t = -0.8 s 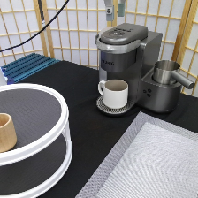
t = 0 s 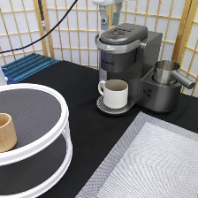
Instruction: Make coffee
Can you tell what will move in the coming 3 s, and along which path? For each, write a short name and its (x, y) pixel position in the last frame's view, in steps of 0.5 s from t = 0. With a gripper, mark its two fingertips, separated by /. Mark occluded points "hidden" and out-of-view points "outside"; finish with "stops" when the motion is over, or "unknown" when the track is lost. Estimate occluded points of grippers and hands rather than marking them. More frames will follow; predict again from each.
robot gripper: (105, 30)/(115, 24) (105, 35)/(115, 30) (105, 37)/(115, 32) (102, 31)/(113, 26) (94, 32)/(107, 28) (88, 48)/(104, 39) (82, 64)/(101, 51)

